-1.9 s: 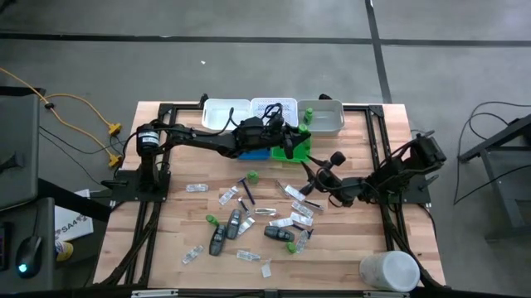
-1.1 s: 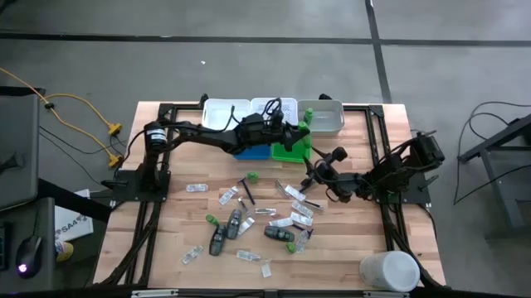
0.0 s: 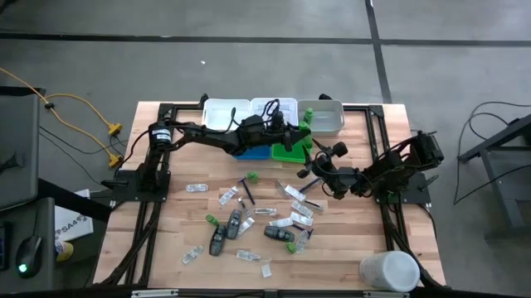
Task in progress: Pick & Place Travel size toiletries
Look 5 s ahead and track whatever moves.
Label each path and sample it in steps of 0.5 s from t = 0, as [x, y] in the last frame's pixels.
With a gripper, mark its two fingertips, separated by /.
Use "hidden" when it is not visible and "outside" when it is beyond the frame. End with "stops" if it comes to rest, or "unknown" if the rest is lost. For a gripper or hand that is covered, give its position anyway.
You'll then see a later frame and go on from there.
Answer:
green toiletry bottle: [305, 136] [305, 136] [305, 131] [304, 127] [299, 119] [295, 111] [293, 107] stops
robot's left gripper: [309, 129]/[310, 131] [309, 129]/[310, 131] [309, 127]/[310, 129] [306, 120]/[307, 122] [301, 109]/[301, 111] [298, 103]/[297, 104] [296, 100]/[295, 102] stops
robot's right gripper: [303, 145]/[311, 140] [304, 145]/[312, 140] [311, 153]/[317, 149] [307, 154]/[308, 154] [304, 140]/[304, 140] [306, 132]/[306, 132] [300, 131]/[308, 121] [293, 125]/[301, 115] [292, 115]/[299, 107] stops

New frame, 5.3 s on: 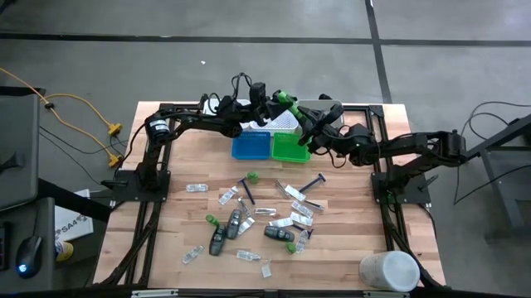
green toiletry bottle: [290, 104] [300, 94] [310, 84] [320, 84] [329, 90] [329, 97] [322, 105] [316, 112] [312, 120] stops
robot's right gripper: [294, 112]/[297, 108] [298, 106]/[302, 103] [312, 91]/[316, 88] [319, 93]/[324, 90] [329, 103]/[333, 100] [330, 107]/[333, 104] [323, 106]/[326, 104] [318, 112]/[321, 110] [319, 116]/[323, 114] [317, 117]/[324, 113] [321, 112]/[331, 107]

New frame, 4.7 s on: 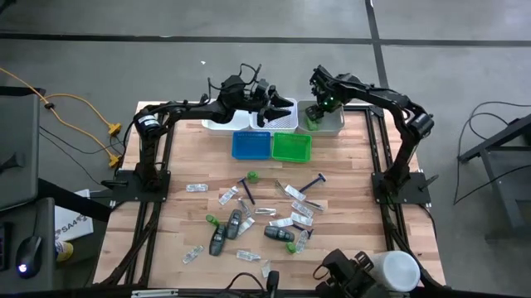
robot's left gripper: [293, 105]/[291, 113] [288, 103]/[287, 112] [284, 122]/[284, 132] [283, 140]/[283, 151] [257, 157]/[259, 168] [241, 171]/[243, 183] [236, 181]/[239, 194] [234, 188]/[235, 201] stops
robot's right gripper: [318, 115]/[327, 110] [321, 115]/[330, 109] [318, 134]/[326, 125] [322, 164]/[328, 154] [319, 190]/[322, 178] [316, 223]/[316, 210] [302, 239]/[301, 225] [295, 254]/[296, 239] [296, 254]/[298, 241] [298, 254]/[300, 241] [290, 251]/[295, 232]

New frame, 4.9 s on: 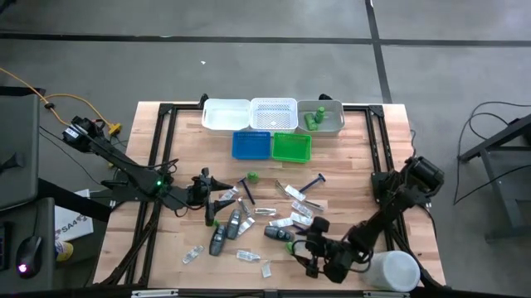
green toiletry bottle: [290, 247] [290, 247] [291, 240] [292, 239] [311, 184] [327, 139] hidden hidden hidden hidden [305, 117]
robot's left gripper: [234, 188]/[235, 201] [234, 188]/[235, 201] [234, 188]/[235, 201] [234, 188]/[235, 201] [234, 190]/[236, 203] [233, 187]/[236, 199] [233, 185]/[236, 198] [233, 184]/[235, 197] [233, 184]/[235, 197] [233, 184]/[236, 196] [233, 174]/[238, 186]
robot's right gripper: [291, 252]/[296, 233] [288, 250]/[292, 233] [287, 242]/[290, 234] [289, 242]/[290, 236] [308, 203]/[311, 198] [324, 125]/[329, 122] [305, 109]/[310, 107] [301, 110]/[305, 109] [299, 114]/[304, 113] [298, 114]/[307, 110] [298, 110]/[309, 104]

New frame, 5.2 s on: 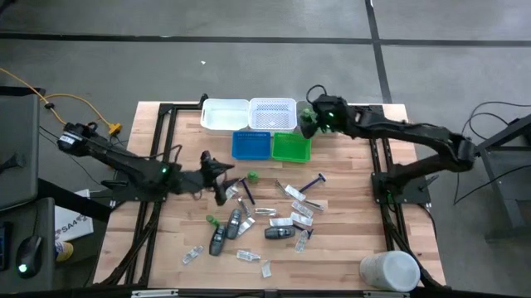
green toiletry bottle: [252, 177] [252, 177] [253, 177] [254, 175] [256, 174] [265, 170] [269, 169] [268, 169] [267, 169] [288, 149] [318, 125]
robot's left gripper: [235, 165]/[240, 177] [241, 162]/[243, 174] [249, 170]/[250, 181] [254, 173]/[255, 184] [257, 175]/[258, 179] [269, 169]/[269, 174] [270, 169]/[270, 173] [270, 169]/[270, 174] [269, 170]/[269, 176] [261, 162]/[263, 171] [257, 161]/[259, 170]
robot's right gripper: [301, 118]/[311, 110] [305, 154]/[310, 141] [306, 174]/[310, 159] [307, 178]/[310, 163] [304, 181]/[307, 166] [289, 187]/[292, 172] [271, 177]/[274, 163] [263, 173]/[266, 160] [264, 169]/[265, 165] [277, 148]/[280, 144] [319, 117]/[324, 115]

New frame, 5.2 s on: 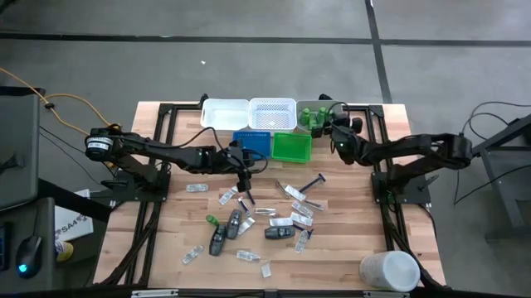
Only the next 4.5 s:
robot's left gripper: [257, 160]/[259, 170] [258, 160]/[261, 169] [259, 161]/[261, 170] [258, 161]/[260, 170] [237, 163]/[240, 173] [223, 181]/[226, 191] [210, 199]/[212, 210] [199, 210]/[197, 220] [201, 210]/[200, 220] [208, 211]/[205, 225]
robot's right gripper: [326, 113]/[330, 113] [330, 112]/[335, 112] [328, 112]/[335, 113] [325, 112]/[333, 111] [319, 123]/[326, 120] [312, 136]/[319, 131] [306, 150]/[312, 144] [304, 177]/[307, 169] [305, 191]/[307, 183] [307, 199]/[308, 190]

